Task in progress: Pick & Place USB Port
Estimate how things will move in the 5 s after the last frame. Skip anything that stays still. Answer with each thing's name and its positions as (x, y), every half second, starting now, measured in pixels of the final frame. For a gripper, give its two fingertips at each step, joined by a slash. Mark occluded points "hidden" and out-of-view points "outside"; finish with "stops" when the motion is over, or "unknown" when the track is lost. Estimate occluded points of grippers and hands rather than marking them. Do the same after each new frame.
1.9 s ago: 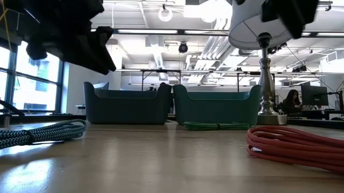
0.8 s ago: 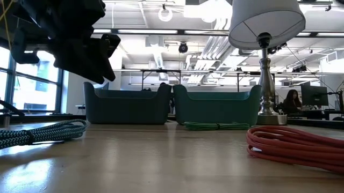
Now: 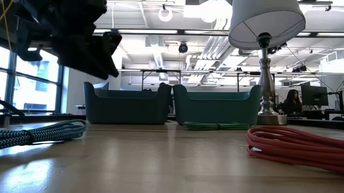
dark blue bundled cable: hidden (271, 33) (224, 7) (196, 5) (173, 8) (157, 21) (149, 48) (141, 74) (137, 90) hidden hidden
robot's left gripper: (115, 75)/(106, 77) (144, 27)/(138, 28) outside outside outside outside (152, 37)/(152, 37) (135, 70)/(135, 71) (138, 69)/(136, 71) (149, 4)/outside outside
robot's right gripper: outside (278, 44)/(277, 44) outside outside outside (152, 3)/(151, 4) (179, 19)/(177, 18) (185, 26)/(183, 25) (205, 42)/(202, 40) (227, 67)/(222, 68) (222, 106)/(215, 103)

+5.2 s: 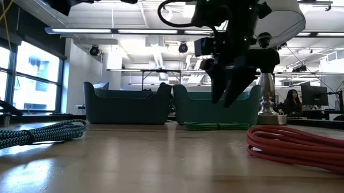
green bundled cable: (217, 127) (217, 127) (217, 126) (216, 101) (214, 64) (215, 63) hidden hidden hidden hidden hidden
robot's left gripper: outside outside outside (142, 6)/outside (140, 7)/(117, 0) (135, 17)/(110, 10) (130, 22)/(103, 14) (91, 33)/(64, 8) (65, 27)/(51, 7) (63, 49)/(57, 37) (86, 27)/(85, 22)
robot's right gripper: (223, 106)/(213, 103) (235, 126)/(225, 122) (238, 137)/(233, 135) (246, 122)/(246, 122) (223, 52)/(223, 52) (226, 73)/(227, 71) (226, 68)/(224, 69) (230, 54)/(225, 56) (236, 49)/(229, 51) (238, 48)/(229, 49) (251, 76)/(241, 75)

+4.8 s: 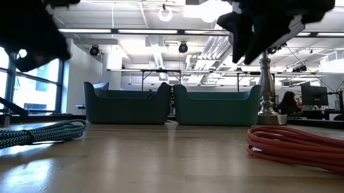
robot's left gripper: (66, 57)/(63, 49) outside (116, 13)/(116, 13) outside outside outside (84, 1)/(84, 1) outside outside outside outside
robot's right gripper: (244, 64)/(234, 63) (280, 73)/(263, 74) outside/(318, 56) outside/(341, 40) outside (334, 12)/(297, 49) outside/(306, 19) outside/(290, 15) (295, 14)/(255, 38) (298, 21)/(258, 42) (294, 20)/(255, 41)

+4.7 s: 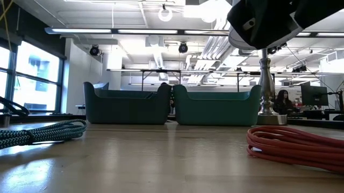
black bundled USB cable: hidden hidden hidden hidden hidden hidden hidden (70, 12) (101, 3) (117, 1) hidden
robot's right gripper: (294, 22)/(256, 43) (305, 18)/(262, 41) (312, 19)/(265, 42) (312, 19)/(265, 42) outside/(292, 55) outside outside/(294, 15) outside outside outside outside

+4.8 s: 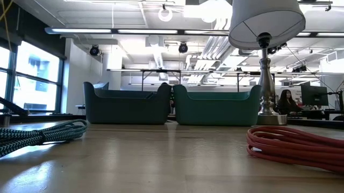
black bundled USB cable: hidden hidden hidden hidden (142, 1) (146, 4) (156, 11) (187, 21) (203, 41) (208, 68) (206, 78)
robot's left gripper: outside outside outside outside outside outside outside outside (131, 4)/(124, 1) (128, 10)/(120, 9) (125, 19)/(118, 18)
robot's right gripper: outside outside outside outside outside outside outside outside (189, 42)/(189, 41) (199, 65)/(200, 64) (195, 66)/(198, 61)

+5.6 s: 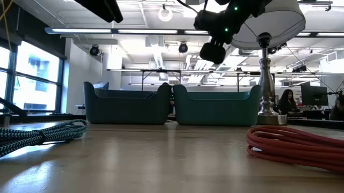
teal and black braided cable: (37, 137) (37, 137) (37, 137) (37, 137) (37, 137) (37, 137) (37, 137) (66, 135) (95, 55) (112, 55) (132, 79)
robot's left gripper: (121, 22)/(113, 22) (70, 37)/(62, 25) outside (6, 97)/(19, 89) (27, 102)/(45, 93) (28, 122)/(45, 117) (9, 165)/(19, 170) (56, 152)/(56, 154) (90, 62)/(90, 62) (110, 54)/(110, 54) (135, 72)/(134, 73)
robot's right gripper: (204, 57)/(209, 46) (195, 57)/(197, 51) (195, 51)/(194, 47) (208, 57)/(201, 55) (221, 52)/(210, 51) (226, 52)/(214, 50) (227, 52)/(214, 51) (227, 60)/(216, 58) (203, 48)/(200, 43) (192, 43)/(191, 39) (203, 40)/(205, 35)

